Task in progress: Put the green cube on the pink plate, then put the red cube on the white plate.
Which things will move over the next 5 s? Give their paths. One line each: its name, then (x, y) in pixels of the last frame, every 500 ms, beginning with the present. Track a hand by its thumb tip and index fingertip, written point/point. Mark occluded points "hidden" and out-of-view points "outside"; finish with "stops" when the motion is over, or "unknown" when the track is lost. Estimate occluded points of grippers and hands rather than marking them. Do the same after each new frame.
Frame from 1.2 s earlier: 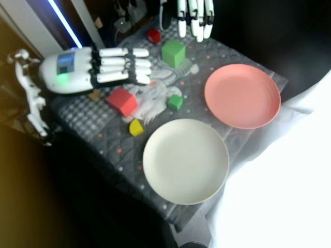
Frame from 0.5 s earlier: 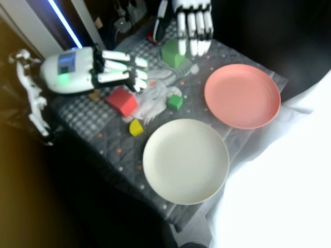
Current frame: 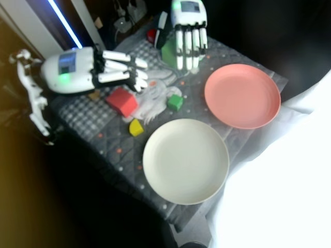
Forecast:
large green cube: (173, 53) (180, 48) (204, 39) (232, 46) (238, 67) (238, 75) (233, 78) (229, 82) (227, 84) stops
left robot hand: (126, 66)/(147, 65) (126, 67)/(148, 66) (126, 67)/(147, 66) (126, 68)/(146, 67) (126, 69)/(146, 68) (125, 71)/(147, 69) (125, 79)/(146, 78) (124, 87)/(146, 87) (121, 92)/(144, 93) (117, 95)/(138, 95) (124, 82)/(146, 84)
right robot hand: (158, 48)/(180, 69) (173, 38)/(190, 65) (197, 28)/(217, 53) (220, 39)/(247, 60) (225, 63)/(253, 83) (219, 72)/(260, 88) (205, 55)/(259, 64) (192, 38)/(258, 40) (185, 26)/(256, 21) (188, 21)/(254, 11) (190, 20)/(253, 13)

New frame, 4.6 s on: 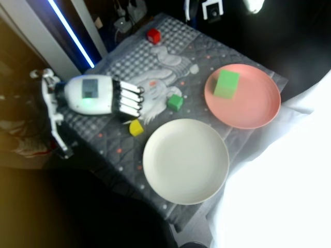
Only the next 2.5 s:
left robot hand: (117, 95)/(138, 96) (126, 79)/(147, 81) (150, 98)/(172, 99) (171, 121)/(193, 120) (181, 136)/(207, 135) (182, 134)/(213, 134)

